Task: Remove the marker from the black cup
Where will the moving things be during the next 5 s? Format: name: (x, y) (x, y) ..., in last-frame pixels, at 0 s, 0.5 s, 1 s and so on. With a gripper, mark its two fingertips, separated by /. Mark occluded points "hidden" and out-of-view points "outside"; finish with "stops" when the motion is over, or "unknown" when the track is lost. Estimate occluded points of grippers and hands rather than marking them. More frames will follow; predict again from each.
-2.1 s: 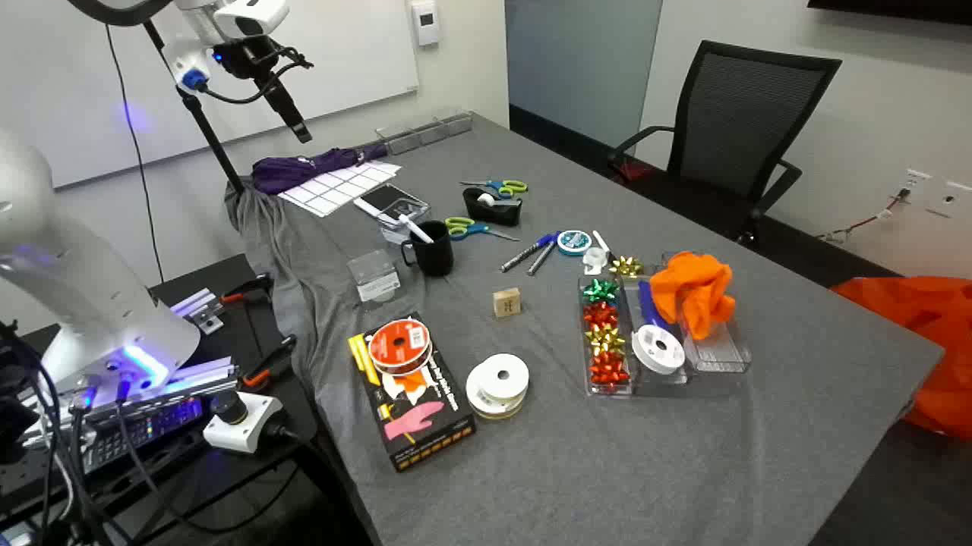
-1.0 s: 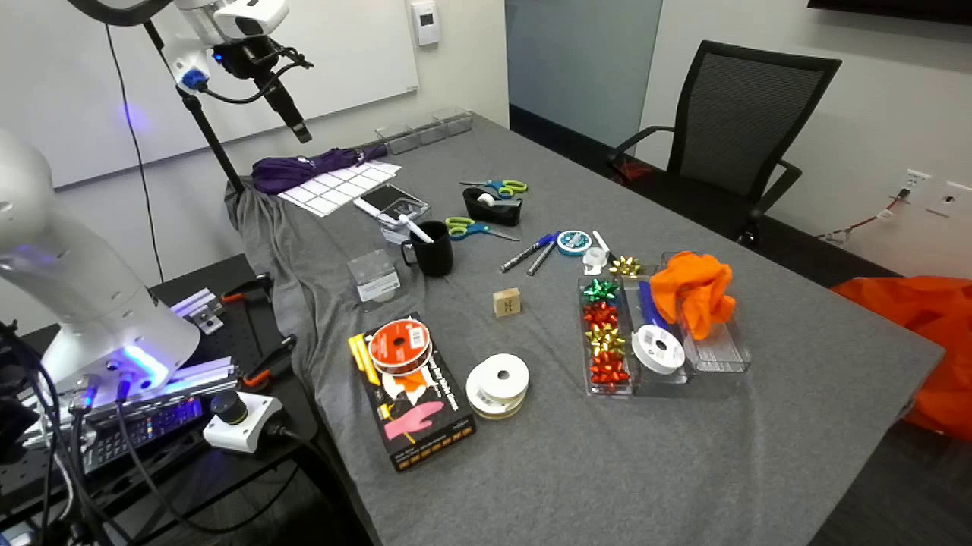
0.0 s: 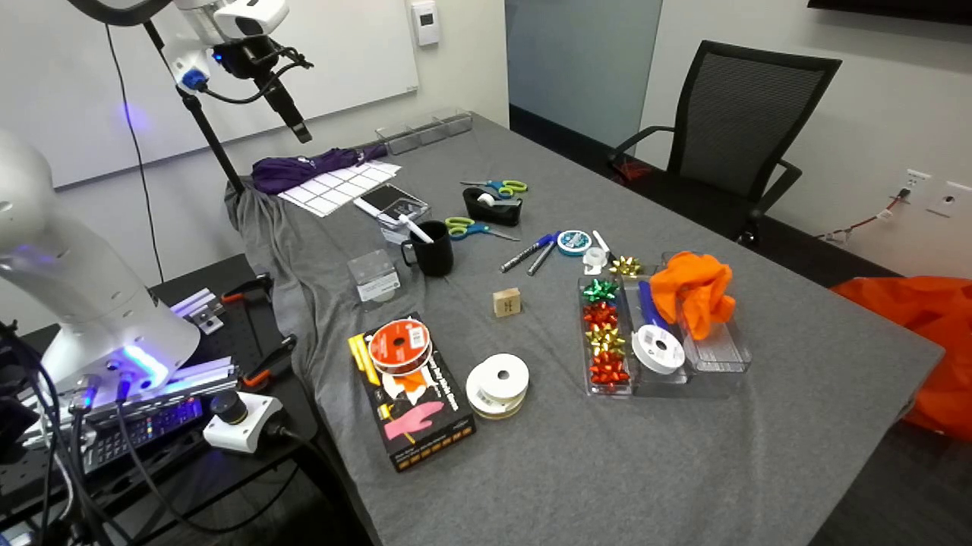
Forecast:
gripper: (308, 137)/(291, 117) (308, 137)/(291, 117) (308, 137)/(291, 117) (308, 137)/(291, 117) (308, 137)/(291, 117) (308, 137)/(291, 117) (320, 143)/(314, 120) (342, 172)/(348, 148) (366, 178)/(379, 154) (369, 179)/(384, 154) (375, 202)/(396, 180)

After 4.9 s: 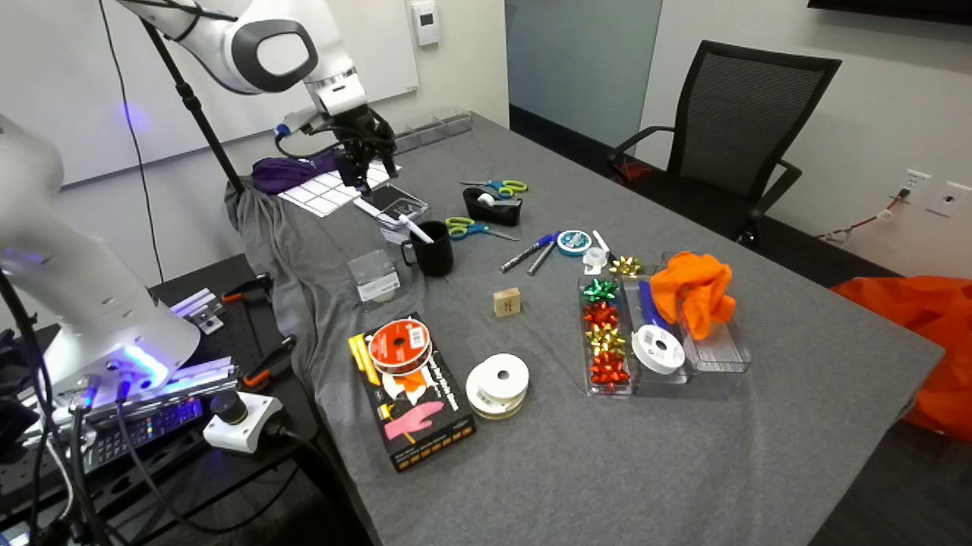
white marker with purple cap: (424, 235) (424, 235) (424, 235) (424, 235) (425, 235) (425, 235) (419, 238) (413, 232) (405, 221) (387, 202) (384, 193)
gripper: (374, 199)/(394, 176) (388, 222)/(413, 202) (398, 231)/(424, 212) (407, 239)/(423, 226) (415, 234)/(420, 229) (417, 231)/(422, 227) (410, 235)/(415, 230) (400, 229)/(404, 224) (392, 218)/(396, 213) (374, 192)/(378, 187) (374, 190)/(378, 184)

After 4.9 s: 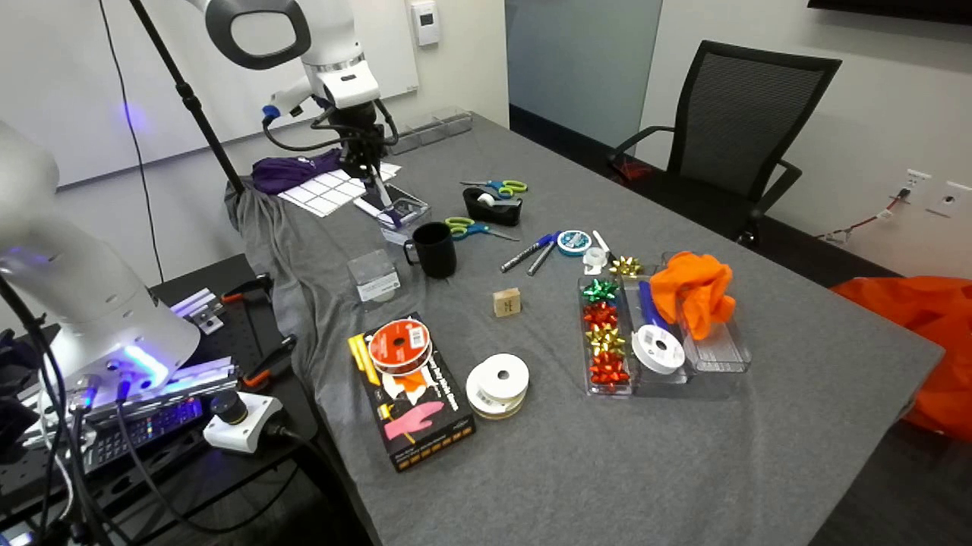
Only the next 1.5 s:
white marker with purple cap: (386, 199) (380, 176) (393, 182) (403, 188)
gripper: (374, 191)/(378, 185) (368, 170)/(372, 164) (386, 166)/(391, 161) (398, 191)/(403, 187)

